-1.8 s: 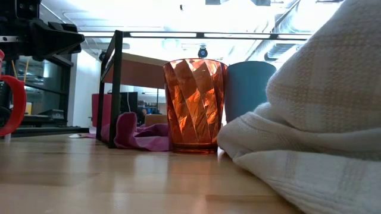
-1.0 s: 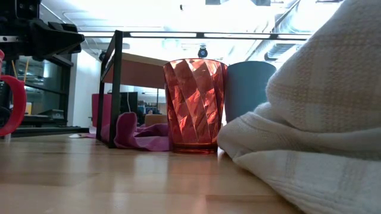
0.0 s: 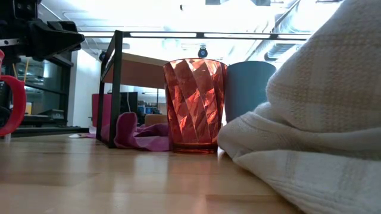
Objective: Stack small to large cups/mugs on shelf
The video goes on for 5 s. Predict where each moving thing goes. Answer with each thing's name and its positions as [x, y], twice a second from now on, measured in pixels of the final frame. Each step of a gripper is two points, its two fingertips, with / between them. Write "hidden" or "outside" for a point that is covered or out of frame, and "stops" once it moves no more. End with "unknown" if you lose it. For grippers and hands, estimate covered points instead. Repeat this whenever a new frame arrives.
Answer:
right gripper: outside outside outside outside [249, 17]/[251, 17] [256, 17]/[258, 18] [266, 27]/[268, 29] [274, 40]/[277, 42] [283, 56]/[286, 57] [282, 73]/[286, 75] [276, 82]/[285, 84]

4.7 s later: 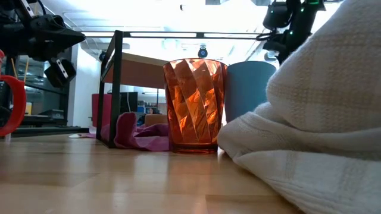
right gripper: [280, 80]/[285, 81] [274, 83]/[285, 85] [270, 86]/[280, 88] [266, 90]/[276, 92] [263, 92]/[273, 95] [264, 93]/[273, 95] [266, 94]/[273, 96] [268, 95]/[272, 96] [267, 94]/[269, 95] [264, 88]/[267, 89] [265, 73]/[268, 74]

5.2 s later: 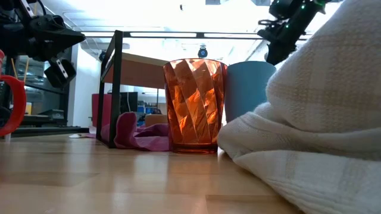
lavender cup: hidden [259, 68] [254, 61] [249, 53] [245, 49] [253, 49] stops
right gripper: [266, 65]/[268, 67] [260, 51]/[262, 52] [254, 43]/[256, 43] [248, 34]/[250, 35] [242, 29]/[245, 30] [247, 30]/[250, 31] [246, 32]/[249, 33] [246, 32]/[249, 32] [246, 32]/[248, 32] [245, 31]/[248, 32] [242, 26]/[245, 29]

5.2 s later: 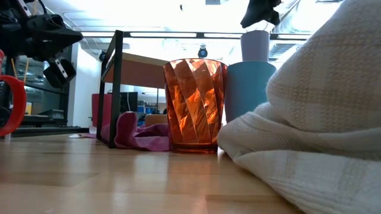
left gripper: [82, 36]/[82, 37] [84, 31]/[83, 33] outside outside [69, 7]/[71, 5] [62, 16]/[64, 14] [66, 13]/[67, 11] [71, 6]/[73, 4] outside outside outside
right gripper: [240, 24]/[244, 28] [229, 1]/[232, 2] outside outside outside outside outside outside outside outside outside

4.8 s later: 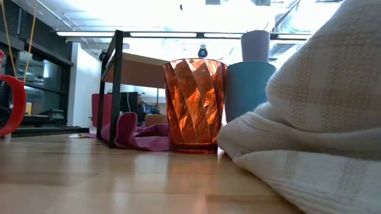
left gripper: outside outside outside [101, 21]/[103, 20] [97, 47]/[99, 46] [98, 63]/[100, 62] [105, 75]/[107, 74] [109, 81]/[111, 80] [108, 82]/[112, 82] [106, 86]/[113, 85] [104, 91]/[111, 90]

